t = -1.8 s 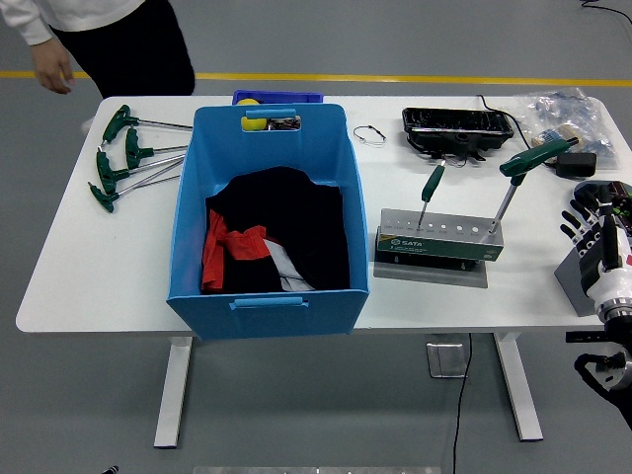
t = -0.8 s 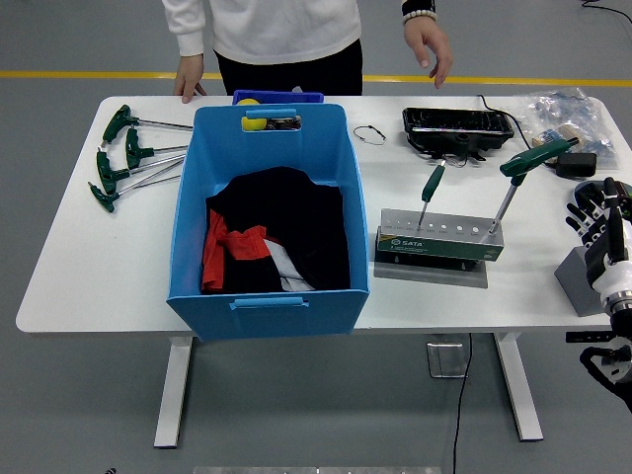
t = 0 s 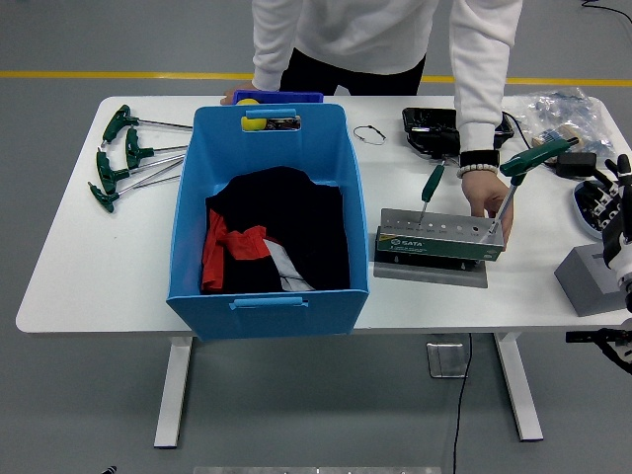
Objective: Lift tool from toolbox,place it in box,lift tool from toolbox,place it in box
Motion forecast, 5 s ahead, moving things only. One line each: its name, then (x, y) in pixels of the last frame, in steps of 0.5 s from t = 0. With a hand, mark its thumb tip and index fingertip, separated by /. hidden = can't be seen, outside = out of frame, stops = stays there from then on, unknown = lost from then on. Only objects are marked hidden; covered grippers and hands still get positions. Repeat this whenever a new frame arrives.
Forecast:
right robot hand: (623, 156)/(606, 161) (630, 124)/(630, 104) (533, 173)/(546, 91) (503, 196)/(491, 112) (511, 199)/(496, 125) (506, 192)/(506, 141) (501, 188)/(517, 150) (499, 189)/(524, 151) (495, 189)/(525, 151) (492, 189)/(523, 152) (492, 185)/(525, 148)

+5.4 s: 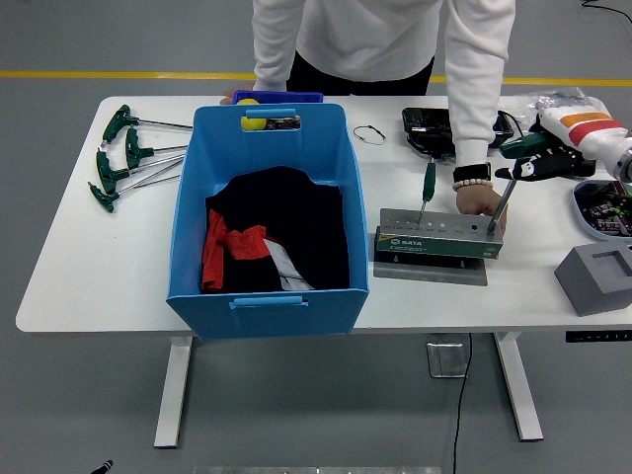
large green T-handle hex key: (521, 172) (523, 161) (526, 151) (525, 144) (522, 137) (521, 113) (492, 69) (404, 54) (306, 136) (277, 206) (279, 217)
small green T-handle hex key: (426, 197) (423, 196) (420, 196) (414, 195) (407, 195) (408, 195) (410, 195) (412, 195) stops
green and grey metal tool rack: (436, 246) (435, 245) (433, 245) (427, 245) stops
right robot hand: (495, 173)/(529, 134) (498, 163)/(533, 122) (502, 152)/(538, 112) (505, 138)/(542, 102) (508, 121)/(545, 93) (504, 102)/(541, 68) (474, 56)/(508, 31) (389, 42)/(409, 9) (295, 133)/(295, 73) (265, 202)/(258, 153) (265, 215)/(260, 168)
human hand on the right: (465, 222)/(489, 238) (458, 220)/(487, 235) (452, 219)/(484, 233) (448, 218)/(480, 233) (443, 217)/(475, 232) (442, 213)/(473, 225) (414, 210)/(440, 219) (374, 215)/(397, 226) stops

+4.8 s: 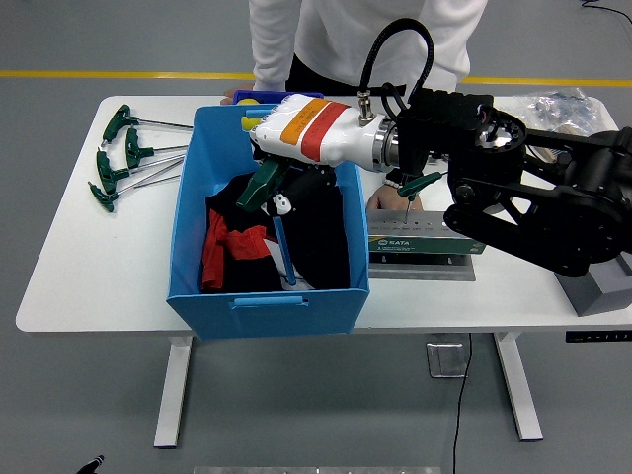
large green T-handle hex key: (275, 213) (285, 222) (302, 261) (305, 271) stops
right robot hand: (263, 207)/(256, 160) (268, 227)/(266, 180) (270, 219)/(269, 173) (302, 200)/(307, 164) (368, 188)/(377, 152) (428, 181)/(437, 150) (388, 194)/(393, 149) (375, 199)/(382, 163) (381, 218)/(390, 186) (386, 229)/(398, 197) (388, 237)/(402, 206)

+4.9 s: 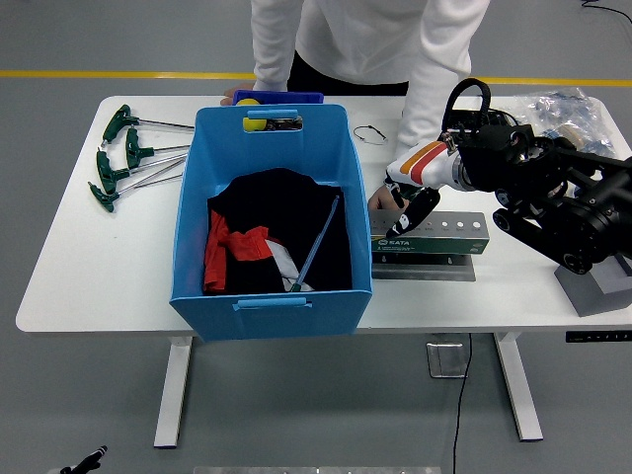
small green T-handle hex key: (415, 198) (415, 199) (415, 201) (414, 198) (411, 182) (414, 154) (393, 113) (322, 151) (286, 202) (285, 255) (316, 267)
right robot hand: (387, 236)/(401, 205) (393, 240)/(408, 208) (397, 243)/(411, 211) (394, 240)/(408, 208) (384, 207)/(401, 179) (382, 163)/(403, 136) (358, 115)/(387, 85) (285, 156)/(311, 121) (256, 217)/(269, 185) (265, 229)/(226, 156) (288, 178)/(260, 95)
human hand on the left: (242, 103)/(221, 103) (242, 103)/(221, 103) (242, 103)/(221, 103) (242, 103)/(221, 103) (242, 103)/(221, 103) (242, 103)/(221, 103) (242, 103)/(221, 103) (232, 87)/(220, 92) outside outside outside
human hand on the right: (371, 218)/(395, 230) (371, 218)/(395, 230) (372, 218)/(395, 230) (378, 216)/(396, 227) (378, 214)/(394, 226) (380, 213)/(394, 225) (387, 208)/(398, 220) (372, 120)/(380, 137) (308, 53)/(316, 55) (158, 58)/(165, 64) outside

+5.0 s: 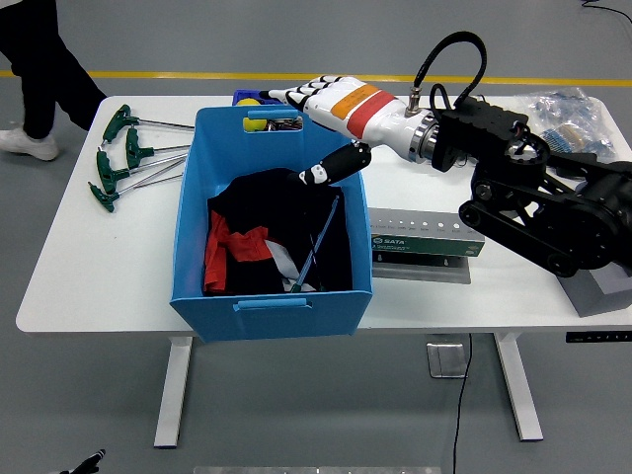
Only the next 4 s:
right robot hand: (288, 178)/(260, 95) (354, 126)/(353, 48) (485, 82)/(455, 45) (549, 73)/(504, 53) (554, 114)/(522, 93) (571, 135)/(547, 116) (584, 136)/(561, 120) (585, 140)/(563, 127) (589, 141)/(565, 129)
left robot hand: (65, 472)/(104, 451) (65, 472)/(102, 469) outside (87, 472)/(124, 466) (87, 472)/(124, 463) (88, 472)/(126, 461) (89, 472)/(127, 455) (89, 472)/(127, 450) (89, 472)/(127, 449)

